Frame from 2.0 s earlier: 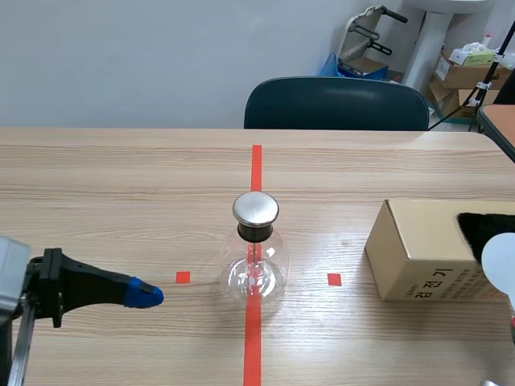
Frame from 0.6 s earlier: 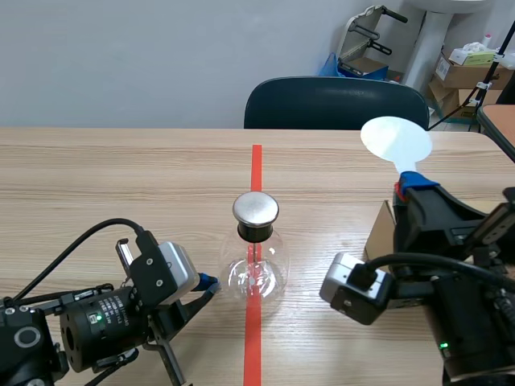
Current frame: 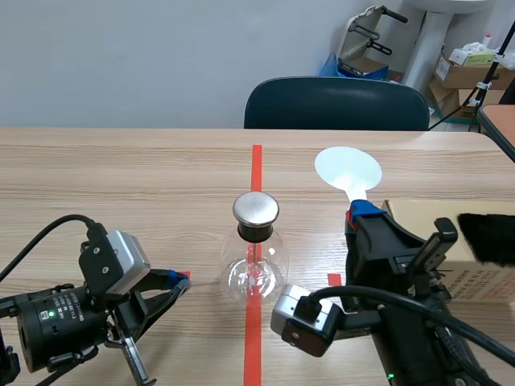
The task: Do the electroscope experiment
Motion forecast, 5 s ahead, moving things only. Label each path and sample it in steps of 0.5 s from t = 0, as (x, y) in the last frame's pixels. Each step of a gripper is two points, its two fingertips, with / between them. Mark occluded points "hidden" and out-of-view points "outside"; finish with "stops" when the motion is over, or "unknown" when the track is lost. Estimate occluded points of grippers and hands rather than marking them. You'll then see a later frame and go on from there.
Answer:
white round paddle with red-tipped handle: (348, 178) (358, 182) (360, 182) (360, 182) (360, 182) (360, 182) (360, 182) (359, 182) (359, 182) (350, 185) (327, 193)
robot's left gripper: (187, 282)/(187, 282) (200, 279)/(200, 279) stops
robot's right gripper: (355, 215)/(355, 214) (363, 218)/(364, 217) (363, 218)/(363, 217) (363, 218)/(363, 217) (363, 218)/(363, 217) (363, 218)/(363, 217) (363, 218)/(363, 217) (362, 218)/(362, 217) (362, 218)/(362, 217) (361, 219)/(362, 218) (331, 229)/(332, 228)

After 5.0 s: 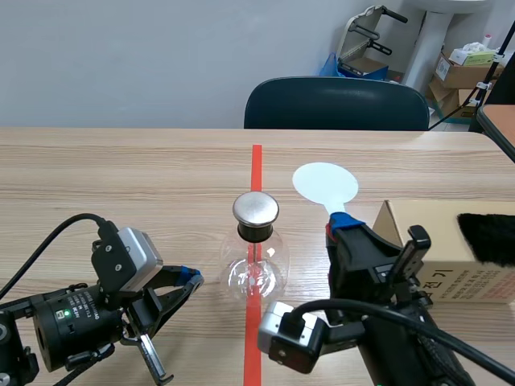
white round paddle with red-tipped handle: (327, 193) (320, 194) (313, 194) (307, 195) (370, 193) (366, 194) (290, 200) (258, 209) (273, 206) (347, 192) (401, 193)
robot's right gripper: (331, 229)/(332, 228) (284, 245)/(285, 244) (281, 246)/(282, 245) (317, 232)/(318, 231) (393, 225)/(394, 224) (370, 224)/(371, 223) (294, 240)/(294, 239) (273, 250)/(273, 249) (275, 249)/(276, 248) (360, 225)/(361, 224) (397, 225)/(398, 224)

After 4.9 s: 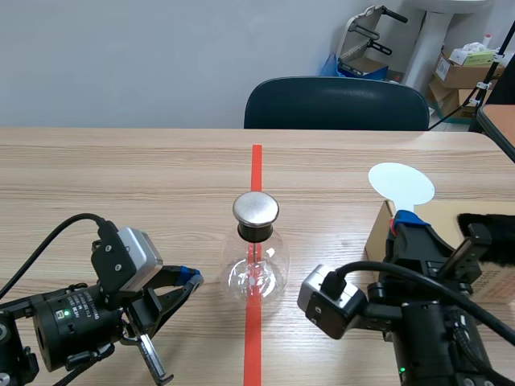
white round paddle with red-tipped handle: (402, 193) (401, 193) (400, 193) (400, 193) (390, 193) (340, 191) (292, 202) (263, 208) stops
robot's right gripper: (397, 225)/(398, 224) (397, 225)/(398, 224) (397, 225)/(398, 224) (397, 225)/(398, 224) (397, 225)/(398, 224) (345, 227)/(345, 226) (287, 244)/(287, 243) (278, 248)/(278, 247) stops

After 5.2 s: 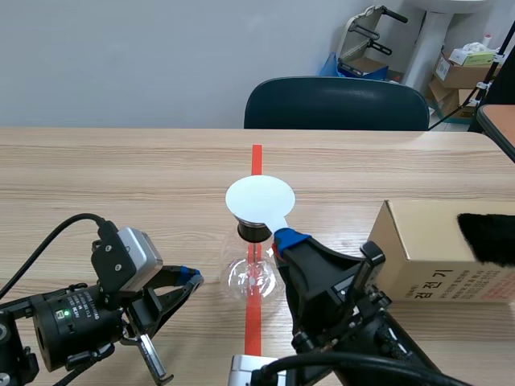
white round paddle with red-tipped handle: (263, 208) (263, 208) (263, 208) (263, 208) (263, 208) (290, 200) (361, 194) (381, 192) (313, 198) (301, 201) (343, 198)
robot's left gripper: (199, 278)/(199, 278) (199, 278)/(199, 278) (199, 278)/(199, 278) (228, 275)/(228, 275) (233, 279)/(233, 279) (233, 279)/(233, 279) (229, 277)/(229, 277) (210, 279)/(210, 279) (200, 282)/(200, 282) (186, 274)/(186, 274) (186, 275)/(186, 275)
robot's right gripper: (278, 248)/(278, 247) (278, 248)/(278, 247) (278, 248)/(278, 247) (278, 248)/(278, 247) (278, 248)/(278, 247) (285, 245)/(285, 244) (374, 224)/(374, 223) (393, 225)/(394, 224) (316, 233)/(316, 232) (276, 249)/(276, 248) (281, 247)/(281, 245)

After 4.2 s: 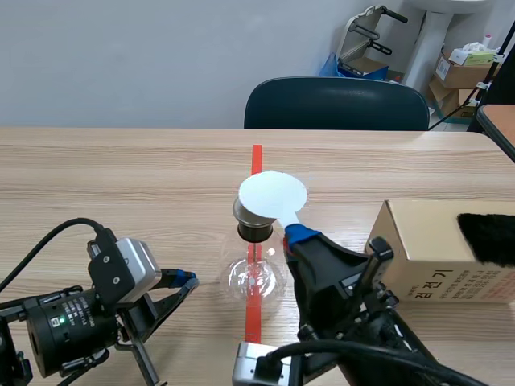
white round paddle with red-tipped handle: (276, 203) (318, 200) (359, 196) (401, 193) (373, 191) (284, 202) (267, 207) (291, 199) (369, 192) (384, 191) (383, 191)
robot's left gripper: (195, 281)/(195, 281) (186, 274)/(186, 274) (186, 275)/(186, 275) (186, 275)/(186, 275) (186, 275)/(186, 275) (186, 274)/(186, 274) (179, 263)/(179, 263) stops
robot's right gripper: (290, 242)/(290, 241) (276, 249)/(276, 248) (305, 236)/(305, 235) (395, 225)/(395, 224) (373, 225)/(374, 223) (297, 240)/(297, 238) (275, 249)/(276, 248) (293, 241)/(293, 240) (377, 224)/(378, 223) (383, 225)/(383, 223) (383, 225)/(383, 223)

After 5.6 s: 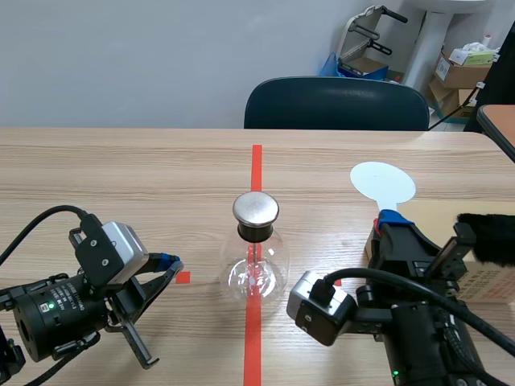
white round paddle with red-tipped handle: (383, 191) (383, 191) (385, 191) (404, 195) (439, 223) (435, 248) (434, 250) stops
robot's left gripper: (179, 264)/(179, 264) (179, 264)/(179, 264) (179, 264)/(179, 264) (184, 262)/(184, 262) (169, 270)/(182, 295) (169, 276)/(190, 348) (167, 296)/outside (165, 296)/outside (166, 300)/outside (164, 295)/(184, 384) (164, 296)/(184, 384)
robot's right gripper: (383, 225)/(383, 223) (383, 225)/(383, 223) (383, 224)/(383, 223) (409, 237)/(410, 236) (464, 249)/(465, 248) (451, 291)/(451, 290) (447, 286)/(447, 285) (431, 308)/(463, 260) (429, 311)/(466, 256) stops

